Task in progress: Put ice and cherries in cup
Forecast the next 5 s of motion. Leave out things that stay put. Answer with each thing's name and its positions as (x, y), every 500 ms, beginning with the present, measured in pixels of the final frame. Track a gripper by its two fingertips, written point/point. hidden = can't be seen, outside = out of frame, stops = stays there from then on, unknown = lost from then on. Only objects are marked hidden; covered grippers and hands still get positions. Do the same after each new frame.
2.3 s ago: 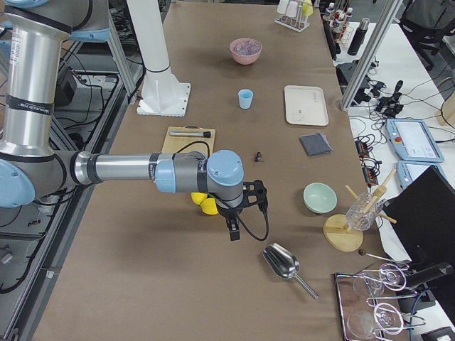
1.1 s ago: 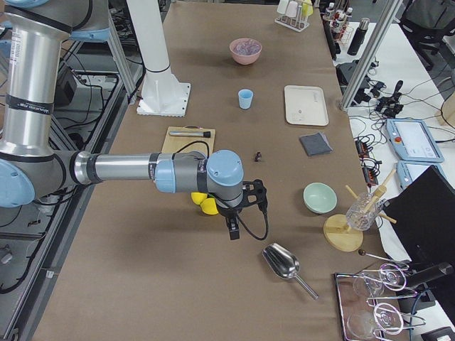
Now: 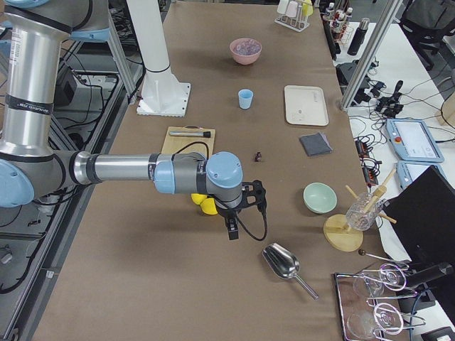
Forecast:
robot's left gripper: outside outside outside (245, 0)/(243, 5) (246, 14)/(243, 19) (244, 27)/(240, 34) (241, 37)/(237, 44) (239, 44)/(236, 50) stops
robot's right gripper: (229, 209)/(233, 234) (224, 209)/(228, 235) (223, 209)/(228, 234) stops

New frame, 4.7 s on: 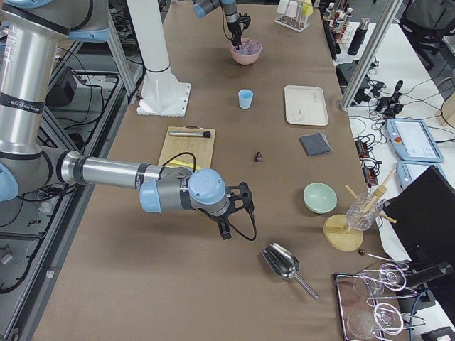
clear ice cube: (238, 50) (240, 47) (243, 44) (245, 44) (249, 62) (254, 80) (253, 88) (250, 89) (247, 90) hidden hidden
robot's left gripper: (239, 46)/(237, 51) (238, 47)/(237, 50) (240, 40)/(240, 43) (245, 45)/(244, 47) (248, 65)/(248, 67) (255, 83)/(255, 85) (253, 89)/(252, 91) (250, 87)/(250, 89) (246, 88)/(246, 91) (248, 82)/(246, 90) (254, 63)/(250, 70)
robot's right gripper: (221, 207)/(227, 231) (221, 206)/(227, 231) (221, 205)/(228, 230) (223, 204)/(229, 229) (234, 194)/(242, 218) (241, 184)/(250, 206) (240, 184)/(248, 206) (239, 184)/(248, 206) (239, 185)/(247, 207) (244, 172)/(251, 194) (250, 155)/(255, 175)

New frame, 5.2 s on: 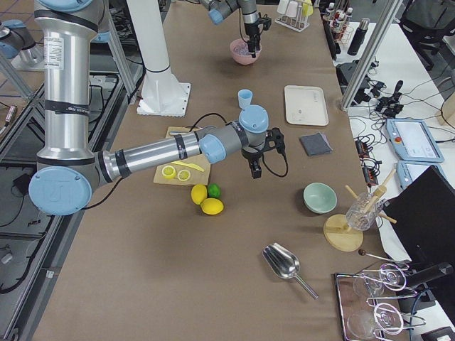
clear ice cube: (240, 53) (240, 53) (240, 53) (240, 53) (240, 53) (240, 53) (240, 53) (241, 51) (242, 46) (244, 52) (246, 69)
robot's left gripper: (257, 53)/(253, 60) (254, 35)/(252, 42) (246, 36)/(244, 45) (241, 43)/(240, 50) (240, 48)/(239, 54) (240, 50)/(239, 55) (240, 51)/(239, 56) (240, 52)/(240, 54) (241, 46)/(241, 48) (242, 51)/(242, 53) (242, 69)/(242, 71)
robot's right gripper: (249, 155)/(254, 175) (244, 156)/(250, 176) (240, 155)/(246, 175) (240, 153)/(246, 174) (239, 153)/(245, 174) (239, 152)/(245, 173) (239, 152)/(245, 172) (236, 149)/(242, 169) (234, 149)/(240, 170) (234, 149)/(239, 170) (237, 154)/(242, 174)

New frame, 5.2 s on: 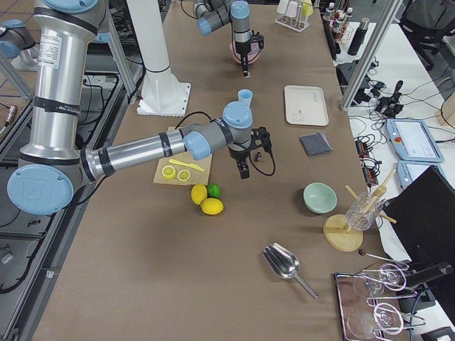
clear ice cube: (247, 76) (246, 81) (247, 86) hidden hidden hidden hidden hidden hidden hidden hidden
robot's left gripper: (244, 75)/(245, 77) (244, 82)/(244, 84) (244, 86)/(245, 88) (245, 87)/(245, 89) (244, 81)/(245, 90) (247, 67)/(247, 75) (252, 47)/(249, 55) (245, 36)/(243, 43) (240, 40)/(244, 47) (240, 39)/(248, 44) (242, 42)/(248, 44)

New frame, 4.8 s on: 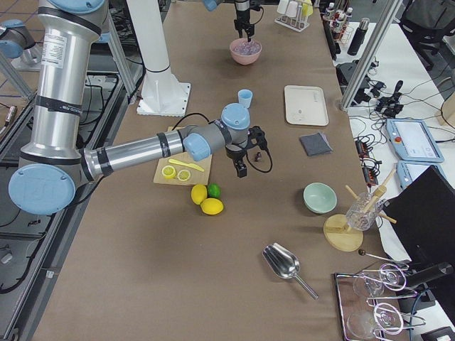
robot's left gripper: (240, 39)/(248, 43) (243, 46)/(250, 48) (244, 51)/(251, 52) (241, 53)/(249, 55) (240, 54)/(247, 56) (238, 56)/(245, 58) (238, 57)/(244, 58) (239, 52)/(242, 53) (240, 46)/(244, 47) (239, 63)/(242, 64) (237, 89)/(240, 90)
robot's right gripper: (233, 155)/(241, 174) (237, 151)/(246, 169) (240, 148)/(249, 166) (241, 147)/(250, 164) (241, 146)/(250, 163) (240, 146)/(249, 164) (239, 147)/(248, 165) (238, 148)/(247, 166) (238, 145)/(247, 164) (246, 132)/(253, 150) (249, 128)/(254, 146)

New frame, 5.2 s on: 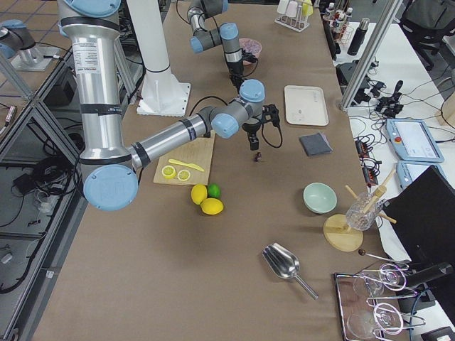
robot's left gripper: (239, 95)/(241, 96) (241, 92)/(243, 93) (242, 90)/(244, 91) (240, 85)/(246, 90) (241, 83)/(248, 88) stops
robot's right gripper: (248, 131)/(253, 149) (246, 130)/(250, 147) (243, 132)/(247, 149) (243, 140)/(248, 154) (255, 145)/(257, 157) (258, 146)/(259, 156) (258, 148)/(258, 155) (258, 149)/(258, 156) (258, 152)/(258, 157) stops

